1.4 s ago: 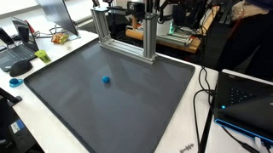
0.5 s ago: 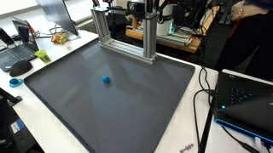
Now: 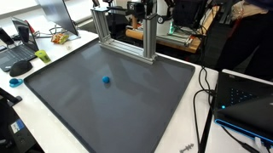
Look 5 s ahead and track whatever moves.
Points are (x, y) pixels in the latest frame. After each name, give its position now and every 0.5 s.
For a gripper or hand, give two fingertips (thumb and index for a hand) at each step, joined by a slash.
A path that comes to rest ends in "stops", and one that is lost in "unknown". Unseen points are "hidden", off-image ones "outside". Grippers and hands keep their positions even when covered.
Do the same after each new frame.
gripper: (149, 14)/(167, 17) (134, 4)/(150, 5) outside outside outside/(130, 0) (120, 1)/(134, 4) (122, 1)/(137, 3) (124, 1)/(139, 3) (124, 1)/(139, 3) (126, 2)/(140, 3) (126, 2)/(141, 4)

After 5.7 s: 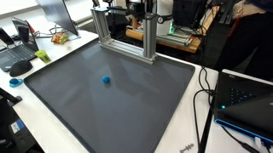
wooden roller with black grip block: (135, 23) (135, 23) (135, 23) (135, 23) (135, 23) (135, 23) (134, 24) (133, 25) (128, 28) (118, 35) (106, 48)
gripper: (128, 6)/(141, 9) (127, 7)/(140, 10) (126, 7)/(140, 10) (126, 7)/(140, 10) (129, 9)/(138, 11) (130, 10)/(137, 11) (130, 10)/(137, 12) (128, 10)/(135, 12) (125, 9)/(133, 11) (109, 19)/(116, 21) (99, 33)/(104, 36)

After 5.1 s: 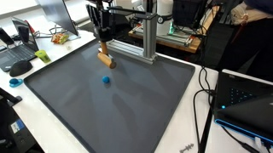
wooden roller with black grip block: (105, 49) (106, 51) (106, 57) (105, 63) (103, 68) (102, 68) (105, 67) (104, 69) (102, 68) (100, 69) (96, 71)
blue play dough: (106, 79) (106, 79) (106, 79) hidden hidden hidden (105, 79) (103, 80) (103, 81) (101, 83) (98, 86)
gripper: (99, 33)/(104, 37) (99, 34)/(104, 37) (101, 43)/(106, 46) (98, 48)/(103, 52) (97, 53)/(101, 58) (96, 54)/(100, 59) (100, 54)/(105, 58) (99, 55)/(104, 59) (95, 53)/(99, 58) (91, 54)/(95, 58) (90, 56)/(94, 60)

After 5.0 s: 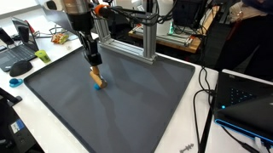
wooden roller with black grip block: (96, 71) (94, 74) (96, 76) (96, 76) (101, 74) (103, 73) (102, 69) (94, 74) (93, 77) (94, 77) (96, 76)
human hand: outside (249, 1)/(257, 6) (246, 3)/(250, 11) (246, 3)/(248, 13) (247, 3)/(249, 14) outside outside (243, 1)/(252, 6) (245, 2)/(249, 10) (245, 3)/(248, 12) (246, 3)/(248, 12)
gripper: (90, 56)/(94, 60) (88, 58)/(92, 63) (90, 61)/(94, 66) (90, 62)/(94, 66) (95, 61)/(99, 66) (96, 60)/(101, 65) (94, 55)/(99, 59) (86, 58)/(90, 62) (87, 62)/(91, 67) (87, 63)/(91, 68) (89, 62)/(93, 66)

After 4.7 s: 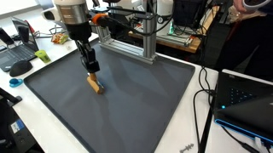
wooden roller with black grip block: (94, 77) (97, 75) (102, 73) (102, 70) (94, 60) (92, 56) (92, 56) (93, 63) (93, 72) (93, 74) (94, 75)
gripper: (88, 62)/(92, 67) (90, 61)/(95, 66) (95, 60)/(100, 65) (96, 57)/(100, 61) (84, 45)/(92, 48) (80, 40)/(91, 41) (82, 42)/(93, 42) (83, 49)/(94, 49) (82, 62)/(93, 61) (83, 66)/(93, 63) (84, 66)/(95, 64)

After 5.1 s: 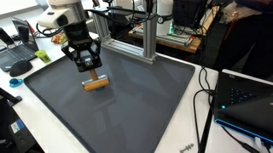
human hand: outside outside (239, 0)/(247, 3) (237, 1)/(247, 5) (236, 1)/(246, 6) (235, 2)/(246, 7) (237, 1)/(248, 6) (244, 1)/(253, 4) (248, 0)/(256, 4) outside outside

